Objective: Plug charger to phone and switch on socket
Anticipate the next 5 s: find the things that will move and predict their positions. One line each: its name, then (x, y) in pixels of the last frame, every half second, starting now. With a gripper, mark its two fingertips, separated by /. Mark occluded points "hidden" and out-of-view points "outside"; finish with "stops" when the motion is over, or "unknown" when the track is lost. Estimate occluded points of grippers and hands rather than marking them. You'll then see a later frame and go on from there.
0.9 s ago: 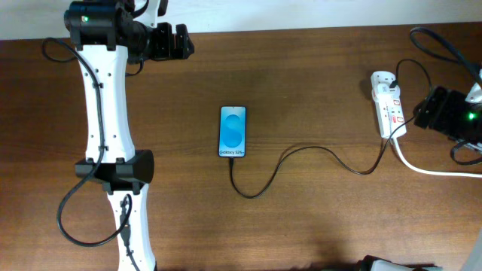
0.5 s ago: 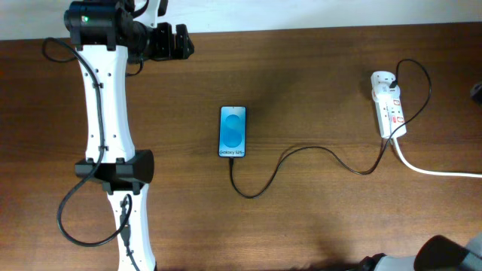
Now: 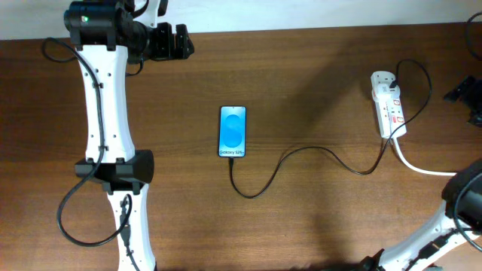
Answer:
robot's right gripper: (446, 97)/(471, 119) (407, 94)/(432, 110) (398, 101)/(423, 116) (395, 103)/(421, 117) (449, 82)/(479, 105) (389, 76)/(432, 84) (373, 93)/(414, 99) (369, 68)/(420, 59) (340, 153)/(384, 143) (332, 166)/(371, 158) (332, 166)/(371, 158)

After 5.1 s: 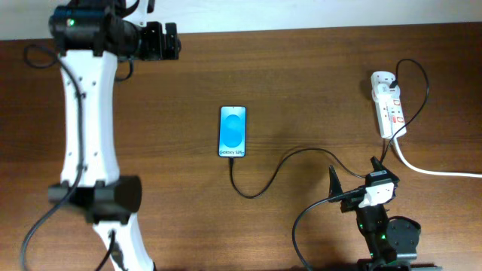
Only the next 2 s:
robot's left gripper: (141, 52)/(179, 48) (130, 132)/(174, 142) (135, 169)/(176, 176) stops

